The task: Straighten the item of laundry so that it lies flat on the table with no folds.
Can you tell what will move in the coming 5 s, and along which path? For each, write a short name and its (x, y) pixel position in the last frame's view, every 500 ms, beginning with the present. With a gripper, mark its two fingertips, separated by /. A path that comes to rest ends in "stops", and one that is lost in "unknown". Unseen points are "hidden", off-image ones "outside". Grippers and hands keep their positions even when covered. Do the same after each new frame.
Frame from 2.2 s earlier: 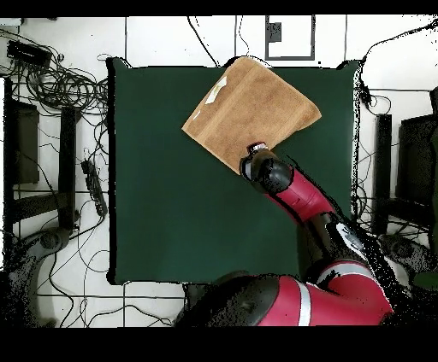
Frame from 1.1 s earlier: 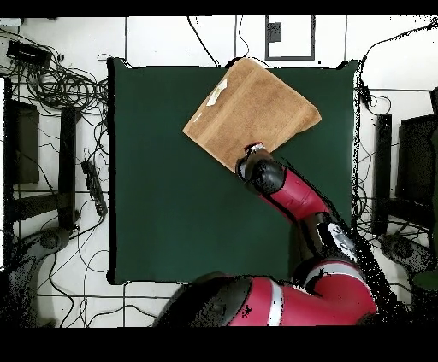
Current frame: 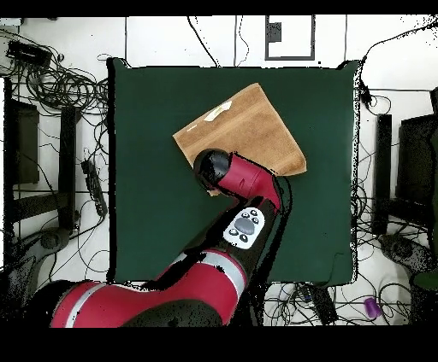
tan towel: (240, 139) (241, 149) (241, 159) (240, 162) (240, 162) (241, 159) (244, 157) stops
gripper: (238, 180)/(238, 180) (244, 191)/(244, 191) (245, 199)/(245, 199) (241, 204)/(241, 204) (239, 192)/(239, 192) (249, 178)/(249, 178) (261, 170)/(261, 170) (262, 161)/(264, 174) (261, 161)/(264, 174) (255, 158)/(258, 171) (257, 135)/(260, 149)

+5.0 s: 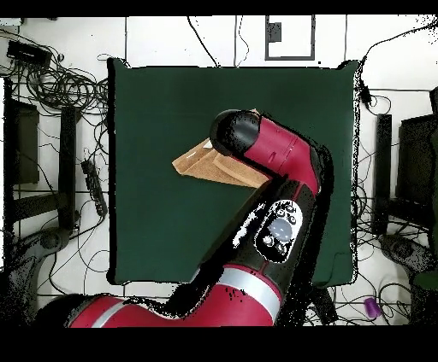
gripper: (257, 134)/(260, 148) (271, 104)/(273, 119) (260, 111)/(262, 126) (252, 109)/(255, 124) (239, 117)/(243, 131) (218, 137)/(222, 151) (216, 136)/(219, 151) (223, 138)/(225, 153) (236, 142)/(236, 156) (257, 144)/(255, 158) (277, 142)/(274, 156)

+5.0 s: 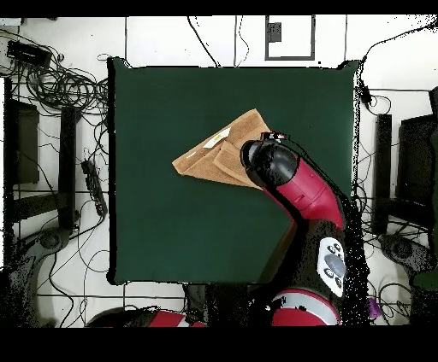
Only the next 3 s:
gripper: (277, 142)/(274, 156) (275, 143)/(273, 157) (270, 153)/(270, 167) (269, 159)/(275, 172) (254, 153)/(264, 162) (240, 154)/(253, 158) (233, 159)/(247, 158)

